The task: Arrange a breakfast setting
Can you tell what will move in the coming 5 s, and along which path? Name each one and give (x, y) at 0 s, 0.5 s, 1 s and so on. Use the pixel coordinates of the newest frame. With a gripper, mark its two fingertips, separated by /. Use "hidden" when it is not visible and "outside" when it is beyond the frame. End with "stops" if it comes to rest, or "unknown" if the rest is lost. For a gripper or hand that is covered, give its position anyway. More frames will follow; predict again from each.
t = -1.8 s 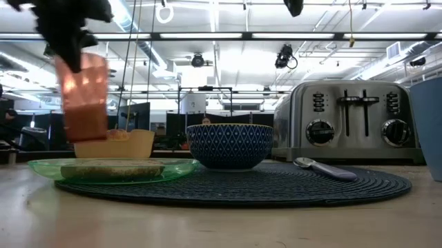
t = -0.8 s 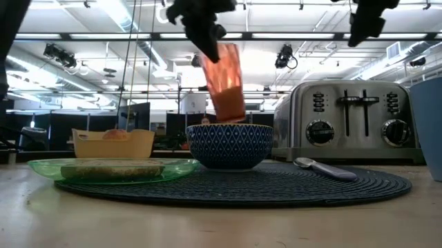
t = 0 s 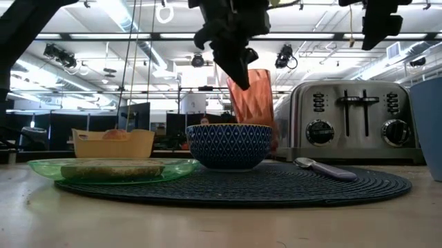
orange translucent cup: (253, 112) (249, 118) (251, 120) (255, 121) (256, 121) (259, 121) (260, 118) (259, 116) (258, 118) (258, 121) (259, 122)
robot's left gripper: (246, 88)/(246, 88) (243, 95)/(242, 95) (245, 99)/(245, 98) (252, 98)/(250, 98) (254, 96)/(249, 96) (254, 95)/(253, 95) (248, 92)/(247, 92) (246, 92)/(245, 92) (247, 95)/(246, 95) (249, 96)/(247, 96) (253, 93)/(246, 93)
robot's right gripper: (365, 39)/(366, 53) (355, 40)/(356, 55) (349, 39)/(352, 54) (350, 39)/(352, 54) (349, 39)/(351, 54) (349, 39)/(351, 54) (350, 39)/(351, 54) (345, 40)/(348, 54) stops

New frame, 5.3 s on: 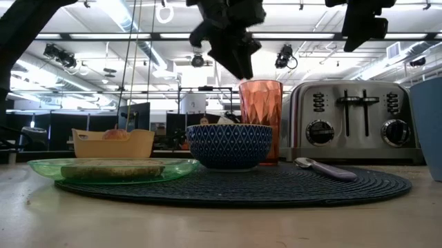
robot's left gripper: (250, 82)/(242, 81) (206, 38)/(201, 31) (169, 53)/(171, 47) (164, 52)/(170, 52) (140, 68)/(149, 69) (120, 104)/(133, 106) (103, 99)/(128, 100) (103, 91)/(126, 94) (100, 115)/(122, 114) (100, 125)/(121, 122) (104, 120)/(124, 117)
robot's right gripper: (344, 40)/(346, 54) (326, 38)/(330, 51) (303, 10)/(307, 29) outside/(306, 17) outside/(307, 14) outside/(305, 15) outside/(304, 14) (319, 19)/(311, 37) (319, 24)/(311, 41) (329, 14)/(317, 39) (335, 0)/(317, 32)

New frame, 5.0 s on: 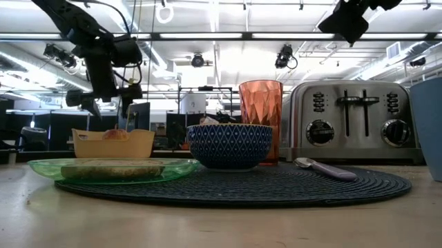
red and yellow apple: (116, 143) (116, 143) (116, 143) (116, 143) (116, 143) (116, 143) (117, 143) (118, 142) (121, 139) (125, 131) (130, 116)
robot's left gripper: (104, 120)/(124, 117) (121, 118)/(139, 113) (141, 113)/(153, 110) (119, 119)/(130, 118) (111, 121)/(124, 120) (112, 129)/(125, 128) (114, 128)/(121, 127) (116, 128)/(118, 127) (119, 125)/(120, 125) (122, 114)/(123, 114) (126, 100)/(127, 99)
robot's right gripper: (335, 0)/(317, 32) outside/(318, 30) outside/(322, 33) outside/(338, 29) outside/(351, 31) outside/(348, 34) outside/(344, 37) outside/(344, 37) outside/(344, 37) outside/(348, 34) outside/(348, 33)

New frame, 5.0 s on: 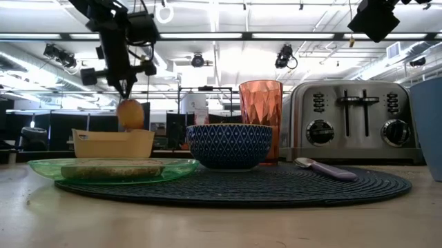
red and yellow apple: (131, 115) (146, 105) (172, 94) (190, 118) (193, 137) (191, 140) stops
robot's left gripper: (127, 99)/(128, 98) (146, 85)/(147, 85) (168, 71)/(169, 71) (189, 89)/(190, 89) (190, 113)/(191, 113) (189, 115)/(193, 113) (184, 115)/(193, 112) (172, 80)/(179, 75) (177, 51)/(183, 44) (197, 33)/(201, 27) (166, 20)/(164, 12)
robot's right gripper: outside/(348, 33) outside/(348, 33) outside/(345, 30) outside/(343, 23) outside/(351, 22) outside/(349, 24) outside/(347, 19) outside outside outside outside

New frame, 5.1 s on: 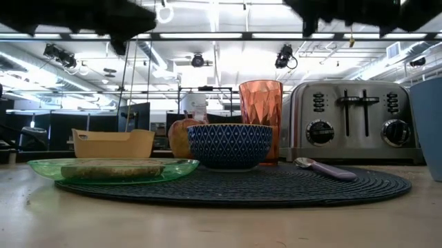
robot's left gripper: (160, 22)/(158, 14) (128, 33)/(123, 26) (121, 47)/(116, 41) (121, 52)/(115, 46) (121, 54)/(115, 49) (120, 61)/(114, 56) (118, 72)/(112, 68) (102, 49)/(93, 45) (103, 51)/(94, 47) (104, 41)/(95, 37) (104, 41)/(95, 36)
robot's right gripper: outside (291, 14)/(288, 20) (308, 32)/(306, 38) (328, 38)/(324, 43) (344, 35)/(340, 40) (345, 46)/(341, 52) (346, 61)/(341, 66) (347, 59)/(342, 64) stops

